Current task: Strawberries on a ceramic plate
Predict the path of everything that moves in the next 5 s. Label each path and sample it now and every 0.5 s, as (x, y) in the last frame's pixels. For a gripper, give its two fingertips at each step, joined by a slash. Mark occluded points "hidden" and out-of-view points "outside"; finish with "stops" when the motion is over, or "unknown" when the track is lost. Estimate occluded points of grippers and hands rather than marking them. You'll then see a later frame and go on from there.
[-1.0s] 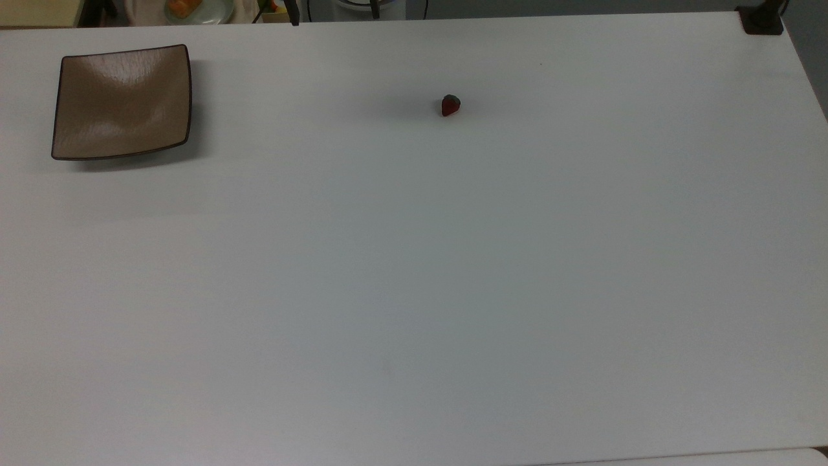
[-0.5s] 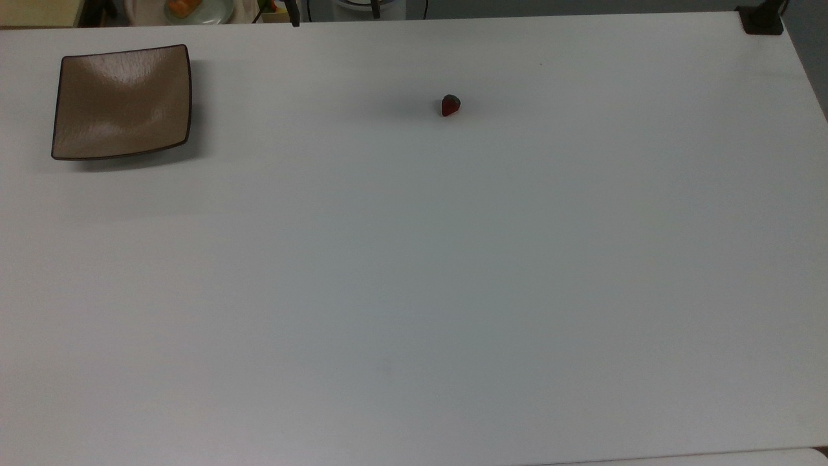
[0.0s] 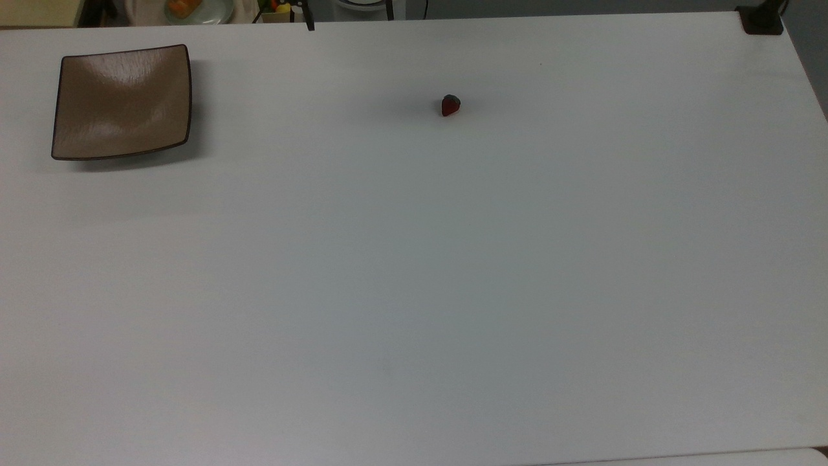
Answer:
gripper: (313, 21)/(385, 12) (328, 27)/(396, 11) (410, 35)/(472, 14) (475, 33)/(530, 13) (481, 60)/(532, 42) (463, 81)/(512, 64) (444, 102)/(491, 87) (432, 112)/(472, 99) (436, 116)/(460, 105) (439, 115)/(455, 108) (415, 115)/(432, 109)

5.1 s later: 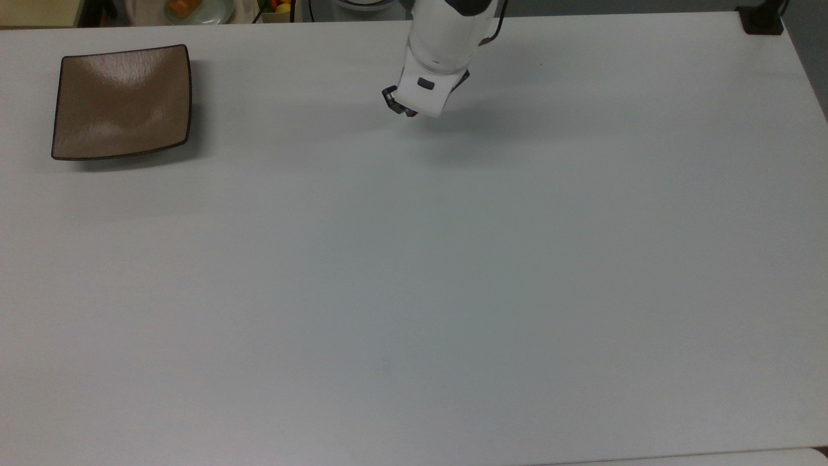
red strawberry: hidden (368, 88) (271, 71) (200, 73) (171, 84) (146, 96) (127, 111) (118, 118) (113, 106) stops
gripper: (410, 113)/(427, 106) (362, 98)/(380, 90) (264, 78)/(284, 70) (193, 79)/(214, 73) (166, 91)/(187, 87) (126, 98)/(148, 96) (120, 111)/(143, 109) (95, 102)/(153, 98) (104, 55)/(166, 45) (166, 14)/(235, 8) (248, 9)/(320, 6)

